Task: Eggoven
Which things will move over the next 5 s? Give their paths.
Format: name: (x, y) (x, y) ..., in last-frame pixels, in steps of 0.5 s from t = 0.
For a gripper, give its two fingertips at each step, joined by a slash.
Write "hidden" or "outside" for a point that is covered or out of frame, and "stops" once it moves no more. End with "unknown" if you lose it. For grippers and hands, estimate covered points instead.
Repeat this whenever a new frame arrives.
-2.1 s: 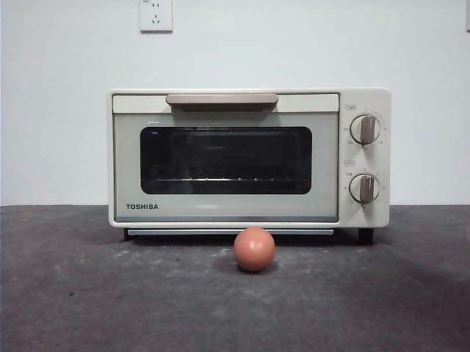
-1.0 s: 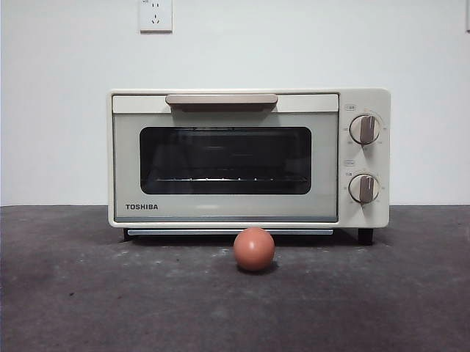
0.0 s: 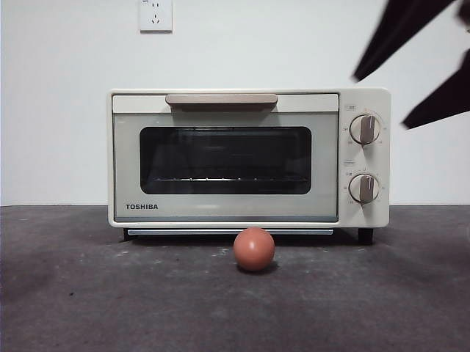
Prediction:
brown egg: (254, 249) (254, 249) (254, 249) (254, 249) (262, 221) (282, 133) hidden hidden hidden hidden hidden
toaster oven door: (225, 158) (225, 158) (225, 158) (225, 158) (225, 158) (225, 158) (225, 158) (225, 158) (225, 158) (224, 161) (221, 229)
left gripper: outside outside outside outside outside (70, 43)/(65, 50) (171, 55)/(167, 61) (205, 85)/(201, 90) (218, 92)/(214, 96) (255, 110)/(250, 116) (275, 139)/(268, 145)
right gripper: (355, 79)/(404, 125) (241, 175)/(298, 189) (223, 234)/(277, 246) (225, 255)/(277, 263) (234, 228)/(280, 233) (253, 138)/(303, 141) outside outside outside outside outside

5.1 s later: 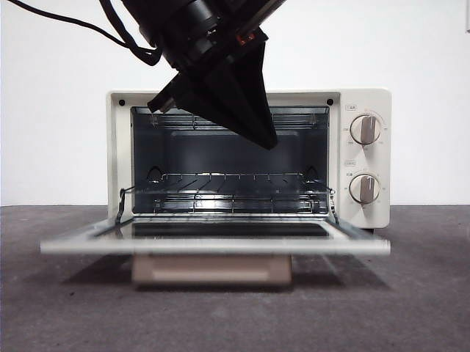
brown egg: hidden (335, 66) (283, 146) (283, 168) (285, 172) (285, 172) (286, 172) (286, 172) (286, 172) (287, 168) (288, 158)
toaster oven door: (220, 238) (220, 238) (220, 238) (220, 238) (220, 238) (220, 238) (220, 238) (220, 238) (220, 238) (222, 221) (225, 183)
left gripper: (277, 143)/(270, 149) (157, 47)/(150, 53) (27, 10)/(19, 18) outside outside outside outside outside (61, 221)/(57, 228) (88, 245)/(84, 252) (118, 206)/(115, 212)
right gripper: outside (301, 71)/(353, 75) (258, 148)/(298, 152) (259, 170)/(297, 174) (261, 174)/(299, 179) (260, 175)/(302, 182) (266, 133)/(308, 145) (295, 23)/(340, 48) outside outside outside

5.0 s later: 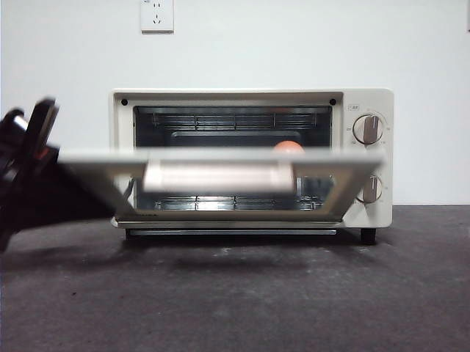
brown egg: (289, 158) (281, 165) stops
toaster oven door: (225, 184) (227, 158) stops
left gripper: (117, 210)/(115, 216) (130, 132)/(129, 138) (123, 106)/(122, 112) (80, 75)/(77, 83) (20, 37)/(17, 46) (6, 29)/(4, 38) outside outside outside outside outside
right gripper: outside outside outside outside (398, 9)/(414, 25) (401, 7)/(404, 15) stops

